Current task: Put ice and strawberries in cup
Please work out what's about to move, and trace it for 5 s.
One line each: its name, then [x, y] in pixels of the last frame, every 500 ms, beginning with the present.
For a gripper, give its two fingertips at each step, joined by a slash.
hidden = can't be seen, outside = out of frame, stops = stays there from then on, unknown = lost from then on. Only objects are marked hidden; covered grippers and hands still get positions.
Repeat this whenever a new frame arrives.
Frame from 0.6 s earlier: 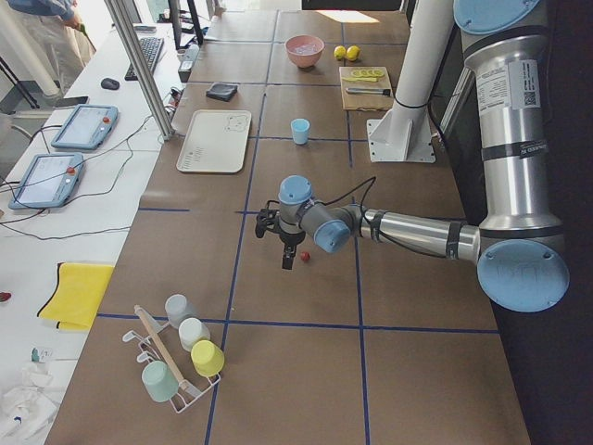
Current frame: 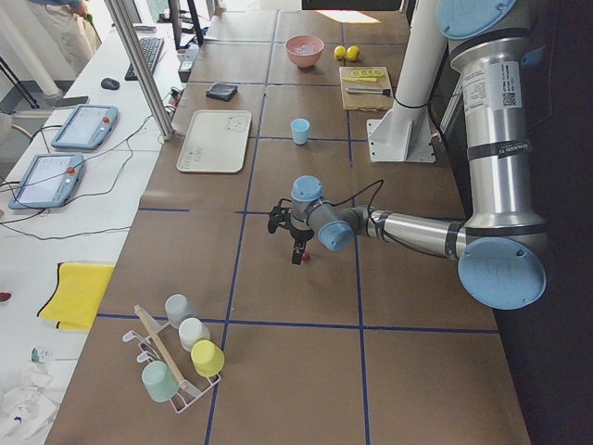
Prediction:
small red strawberry: [305, 256] [305, 255] [305, 254] [306, 253] [308, 222] [309, 188] [305, 164] [301, 141] [298, 128] hidden hidden
robot's left gripper: [298, 263]/[303, 241] [301, 266]/[307, 245] [303, 265]/[307, 249] [305, 256]/[307, 248] [304, 239]/[306, 231] [308, 193]/[310, 186] [303, 151]/[305, 145] [302, 135]/[302, 130] [295, 129]/[295, 124] [299, 125]/[298, 120] [302, 124]/[301, 117]

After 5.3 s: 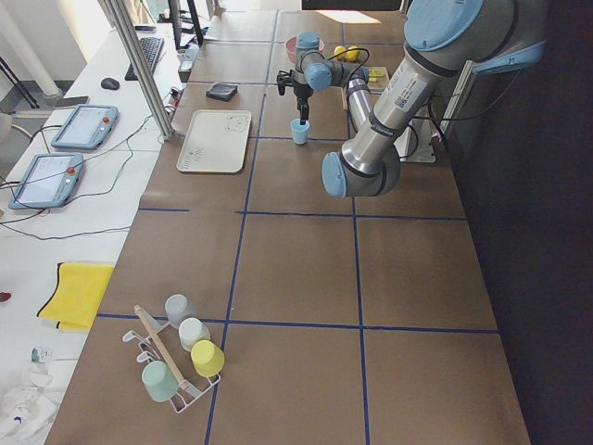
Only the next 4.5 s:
robot's left gripper: [303, 125]/[301, 111] [295, 139]/[296, 124] [277, 167]/[284, 150] [259, 206]/[271, 186] [270, 267]/[281, 240] [286, 324]/[296, 291] [294, 330]/[301, 296] stops

